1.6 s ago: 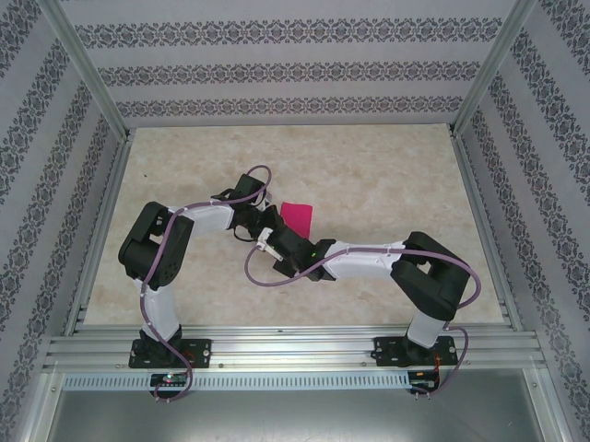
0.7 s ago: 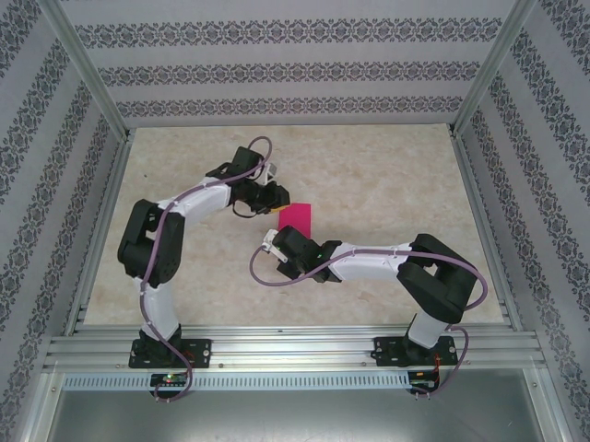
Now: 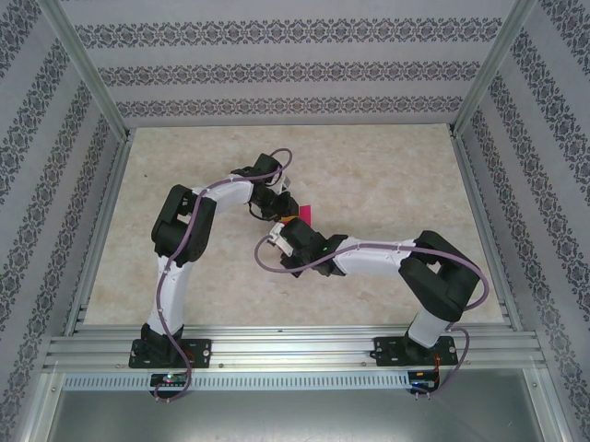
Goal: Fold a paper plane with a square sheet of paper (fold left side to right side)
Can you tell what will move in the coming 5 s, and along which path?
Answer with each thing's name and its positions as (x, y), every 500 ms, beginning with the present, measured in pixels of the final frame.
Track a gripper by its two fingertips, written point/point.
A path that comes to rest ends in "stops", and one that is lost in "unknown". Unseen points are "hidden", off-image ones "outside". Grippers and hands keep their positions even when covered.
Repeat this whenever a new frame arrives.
robot's left gripper: (292, 219)/(297, 217) (292, 219)/(297, 217) (292, 219)/(297, 217) (292, 219)/(297, 217) (292, 219)/(297, 217) (292, 219)/(297, 217) (292, 219)/(297, 217) (292, 219)/(297, 218) (292, 219)/(297, 218) (293, 219)/(299, 216) (297, 200)/(307, 197)
robot's right gripper: (286, 255)/(286, 255) (295, 245)/(295, 245) (299, 245)/(300, 245) (303, 243)/(303, 243) (306, 243)/(306, 242) stops

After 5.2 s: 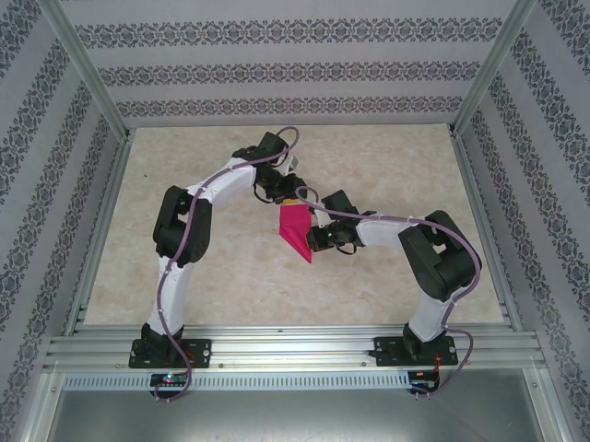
robot's left gripper: (294, 201)/(304, 198) (287, 221)/(292, 219) (297, 225)/(302, 224) (293, 238)/(298, 236) stops
robot's right gripper: (308, 242)/(309, 242) (308, 242)/(308, 242) (308, 242)/(308, 242) (308, 242)/(308, 242) (308, 241)/(314, 240) (314, 223)/(325, 222) (297, 251)/(305, 251) (298, 255)/(305, 255) (301, 261)/(307, 261) (308, 266)/(312, 266) (298, 252)/(301, 253)

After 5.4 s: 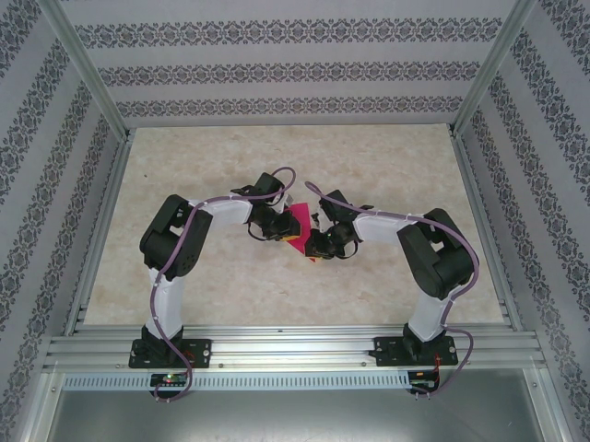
robot's left gripper: (294, 237)/(298, 236) (297, 236)/(301, 234) (300, 233)/(307, 230) (294, 216)/(303, 214) (295, 230)/(299, 228) (303, 239)/(306, 238) (305, 245)/(308, 244) (304, 246)/(307, 244) (303, 245)/(307, 243) (303, 244)/(308, 243) (300, 241)/(306, 239)

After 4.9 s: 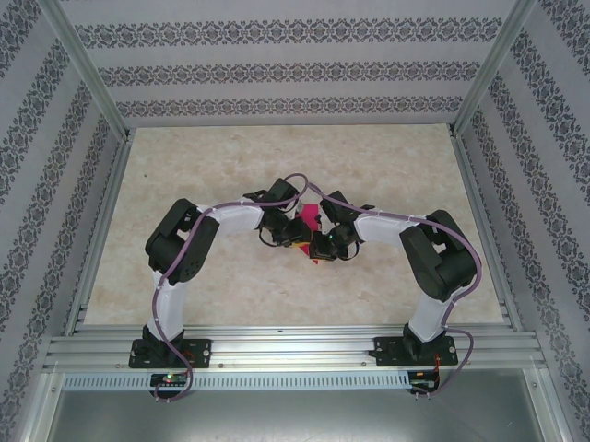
robot's left gripper: (302, 243)/(307, 241) (290, 230)/(296, 227) (276, 219)/(285, 216) (261, 211)/(278, 205) (248, 234)/(268, 225) (252, 237)/(272, 228) (257, 237)/(276, 229) (272, 240)/(291, 232) (282, 237)/(300, 228) (291, 237)/(307, 230) (292, 238)/(307, 232)
robot's right gripper: (312, 259)/(314, 259) (312, 259)/(314, 259) (314, 258)/(316, 259) (320, 258)/(324, 259) (318, 252)/(325, 252) (325, 236)/(338, 237) (329, 229)/(343, 231) (315, 230)/(328, 231) (316, 233)/(323, 233) stops

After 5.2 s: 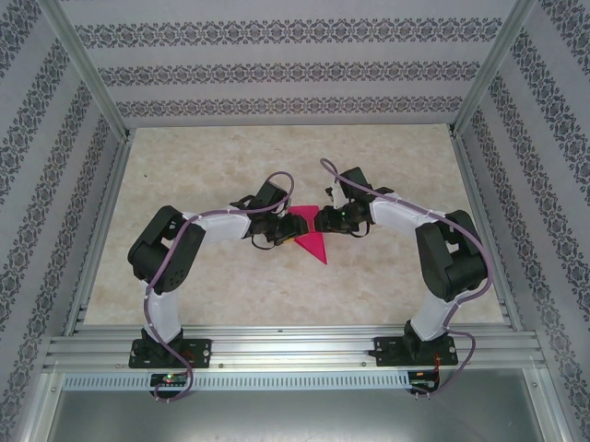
robot's left gripper: (294, 238)/(306, 233) (296, 237)/(303, 234) (297, 236)/(301, 234) (298, 236)/(301, 234) (299, 235)/(301, 233) (303, 232)/(305, 231) (303, 232)/(304, 231) (303, 232)/(304, 231) (302, 233)/(304, 231) (295, 232)/(305, 225) (278, 212)/(290, 203)
robot's right gripper: (316, 228)/(327, 229) (316, 238)/(325, 239) (311, 249)/(320, 248) (310, 250)/(318, 248) (313, 254)/(321, 252) (313, 254)/(321, 252) (312, 253)/(322, 250) (313, 255)/(322, 252) (315, 254)/(320, 252) stops

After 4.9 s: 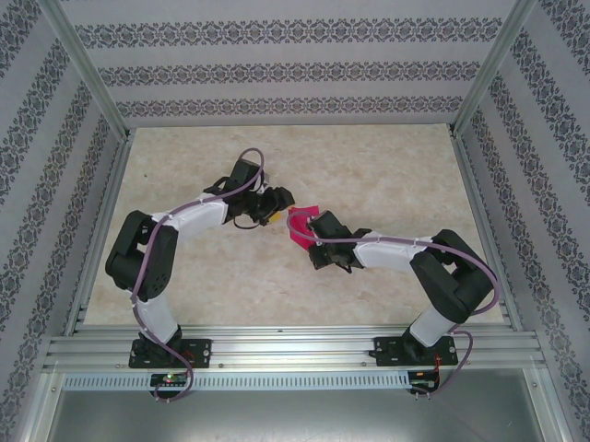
robot's left gripper: (280, 215)/(293, 205) (288, 229)/(294, 225) (301, 234)/(307, 230) (301, 235)/(308, 230) stops
robot's right gripper: (315, 254)/(317, 253) (316, 252)/(317, 252) (315, 250)/(316, 250) (315, 251)/(316, 251) (315, 251)/(317, 251) (315, 250)/(318, 250) (316, 249)/(318, 249) (318, 239)/(324, 240) (317, 238)/(326, 238) (317, 249)/(326, 248) (317, 254)/(325, 253)

